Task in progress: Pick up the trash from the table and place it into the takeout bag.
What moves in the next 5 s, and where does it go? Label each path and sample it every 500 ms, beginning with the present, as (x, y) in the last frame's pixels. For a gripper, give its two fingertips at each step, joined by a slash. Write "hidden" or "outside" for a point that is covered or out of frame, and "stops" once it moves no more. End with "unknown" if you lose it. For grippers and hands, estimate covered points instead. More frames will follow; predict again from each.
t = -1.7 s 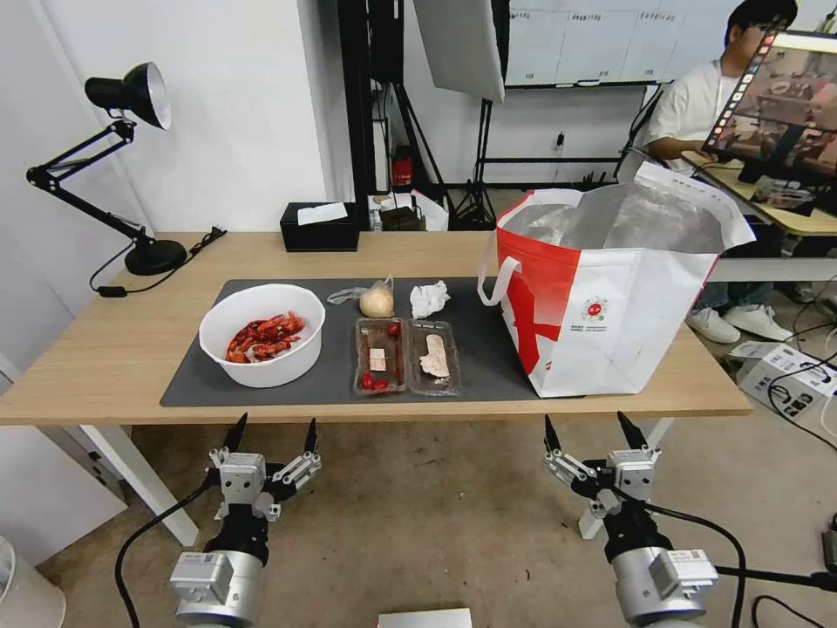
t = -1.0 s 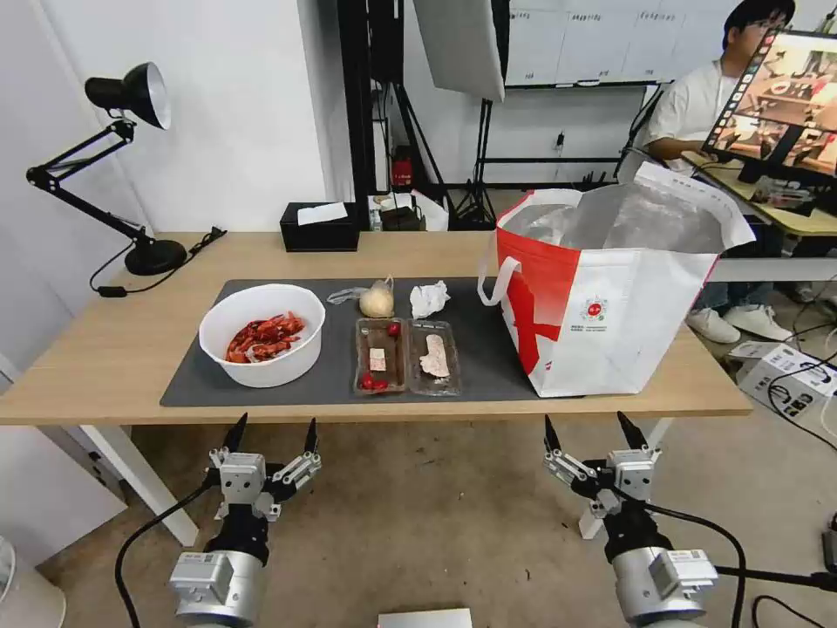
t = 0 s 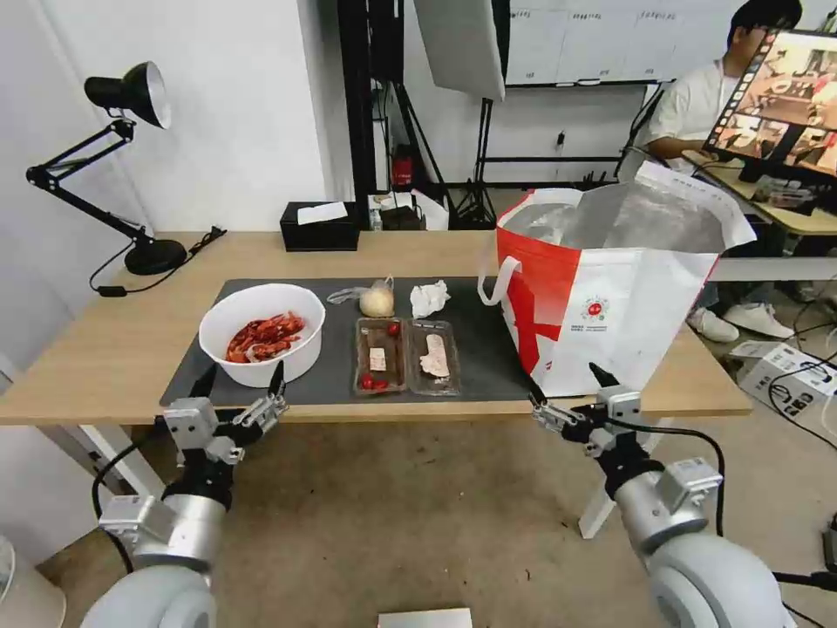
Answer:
robot's left gripper: (213, 369)/(282, 364) (222, 374)/(289, 369) (225, 380)/(290, 373) (221, 382)/(287, 376) (214, 393)/(281, 387) (202, 405)/(269, 397) (200, 412)/(267, 403) stops
robot's right gripper: (593, 368)/(529, 378) (583, 372)/(521, 381) (583, 366)/(521, 375) (524, 367)/(500, 333) (478, 384)/(465, 339) (459, 383)/(440, 341) (443, 398)/(423, 356) (430, 403)/(407, 361) (422, 401)/(399, 359) (420, 401)/(397, 359) (423, 390)/(400, 348)

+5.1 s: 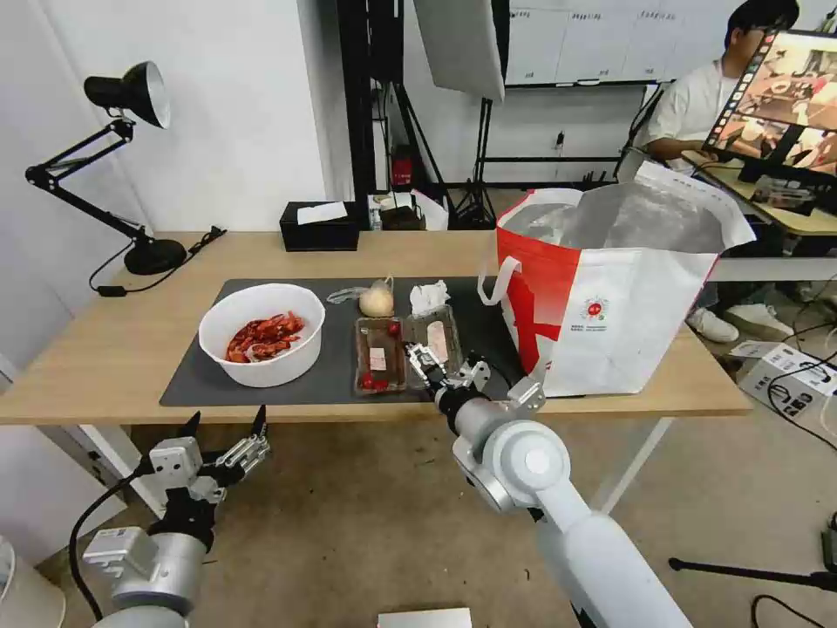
clear plastic clamshell food box: (408, 352) (399, 350) (392, 350) (385, 351) stops
robot's left gripper: (197, 417)/(265, 408) (195, 415)/(263, 405) (192, 414)/(260, 405) (193, 413)/(262, 404) (188, 408)/(257, 399) (194, 406)/(262, 397) (201, 405)/(269, 397) (205, 405)/(271, 398) (208, 404)/(274, 397) (275, 393)/(320, 379) (317, 383)/(343, 355)
robot's right gripper: (425, 387)/(402, 346) (441, 360)/(415, 320) (401, 353)/(369, 316) (380, 362)/(341, 329) (405, 270)/(373, 284) (369, 312)/(364, 318) (370, 317)/(369, 317) (368, 327)/(368, 327) (368, 318)/(368, 318) (362, 302)/(362, 302) (351, 314)/(351, 314)

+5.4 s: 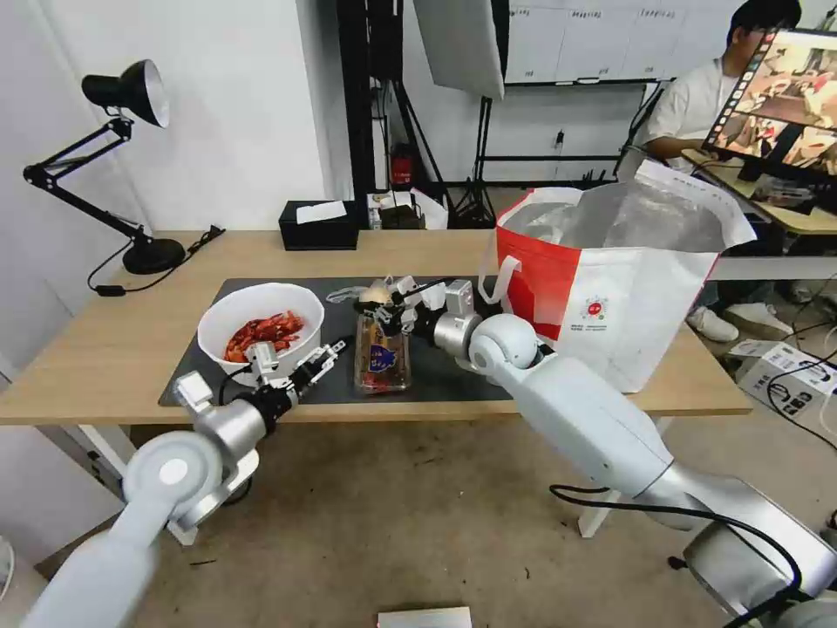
robot's left gripper: (328, 363)/(354, 337) (343, 370)/(371, 345) (345, 379)/(376, 354) (352, 378)/(383, 353) (352, 378)/(384, 353) (352, 376)/(384, 352) (353, 380)/(386, 355) (366, 374)/(392, 353) (373, 369)/(381, 363) (376, 367)/(377, 367) (374, 352)/(374, 352)
robot's right gripper: (357, 307)/(357, 307) (363, 303)/(363, 303) (372, 307)/(371, 307) (374, 313)/(373, 313) (371, 323)/(371, 323) (372, 328)/(372, 328) (372, 326)/(372, 326) (374, 327)/(374, 327) (373, 327)/(373, 327) (371, 324)/(371, 324) (392, 299)/(392, 299)

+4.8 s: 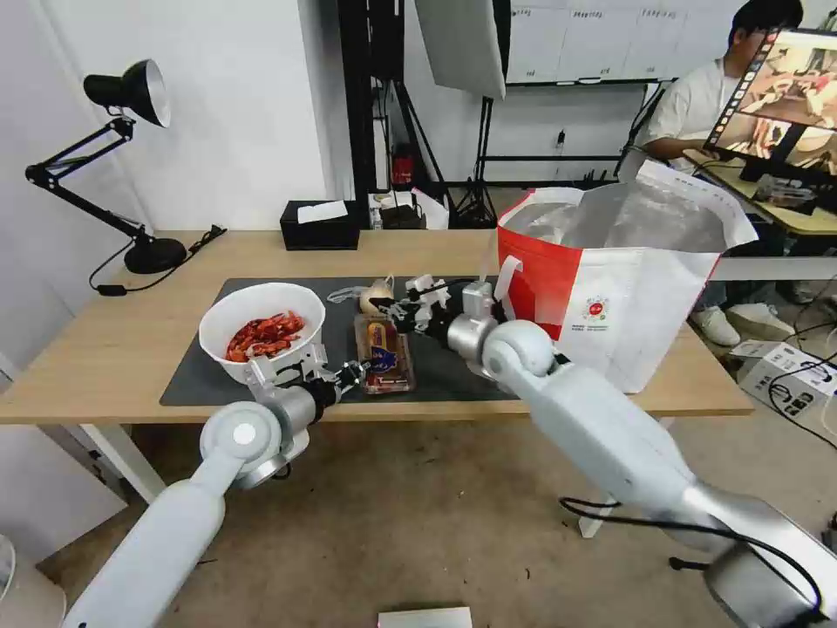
clear plastic clamshell food box: (385, 353) (378, 324) (368, 255) (458, 191) (523, 169) (570, 175) hidden hidden hidden hidden hidden
robot's left gripper: (376, 362)/(376, 362) (372, 342)/(372, 342) (359, 262)/(359, 262) (434, 181)/(434, 181) (524, 160)/(524, 160) (562, 192)/(562, 192) (564, 195)/(582, 199) (519, 186)/(570, 191) (382, 219)/(432, 234) (290, 268)/(342, 285) (248, 314)/(305, 326)
robot's right gripper: (372, 302)/(372, 302) (426, 309)/(425, 310) (507, 370)/(476, 382) (558, 420)/(501, 437) (556, 441)/(498, 456) (561, 434)/(503, 449) (559, 433)/(502, 447) (554, 430)/(497, 445) (548, 418)/(490, 434) (538, 414)/(480, 434) (556, 413)/(495, 428)

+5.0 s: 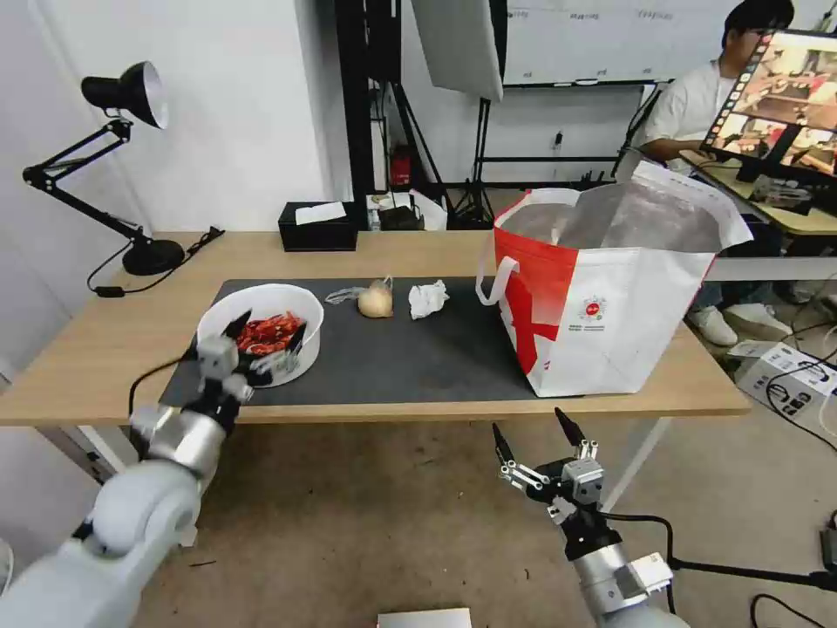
robot's left gripper: (248, 314)/(305, 326) (223, 387)/(283, 395) (219, 425)/(278, 431) (214, 426)/(274, 432) (213, 421)/(273, 428) (216, 422)/(276, 428) (218, 423)/(277, 429) (225, 422)/(283, 428) stops
robot's right gripper: (556, 413)/(495, 428) (557, 421)/(498, 434) (553, 430)/(495, 443) (545, 431)/(487, 446) (496, 366)/(442, 392) (447, 325)/(394, 342) (448, 310)/(396, 313) (443, 299)/(394, 300) (444, 297)/(397, 299) (448, 290)/(402, 294) (448, 292)/(404, 298)

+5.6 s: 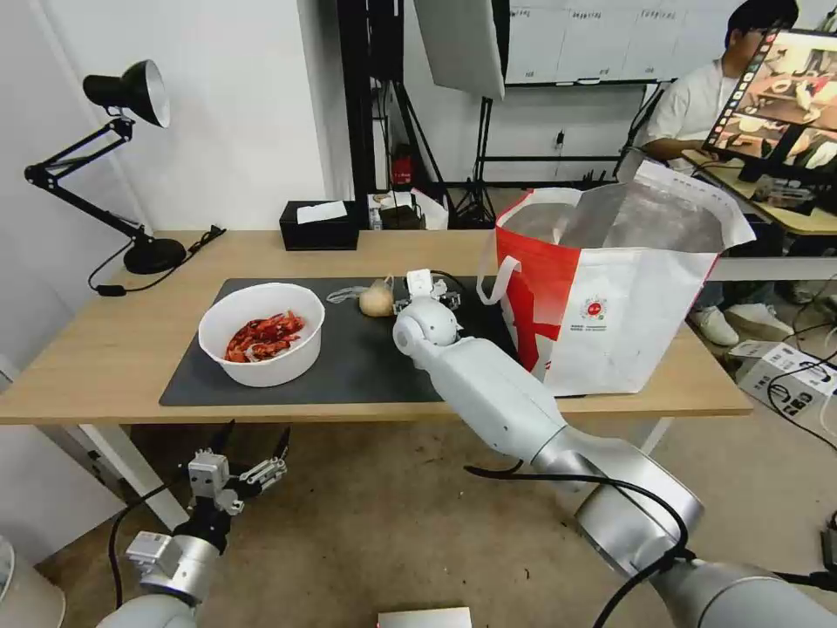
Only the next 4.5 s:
crumpled white tissue: hidden (429, 298) hidden hidden (434, 281) (441, 245) (511, 177) (583, 165) hidden hidden
robot's right gripper: (451, 295)/(407, 302) (448, 299)/(406, 306) (439, 305)/(418, 308) (433, 308)/(432, 308) (441, 291)/(440, 291) (452, 268)/(452, 268) (491, 190)/(490, 190) (605, 176)/(605, 176) (612, 194)/(607, 194) (633, 195)/(585, 189)

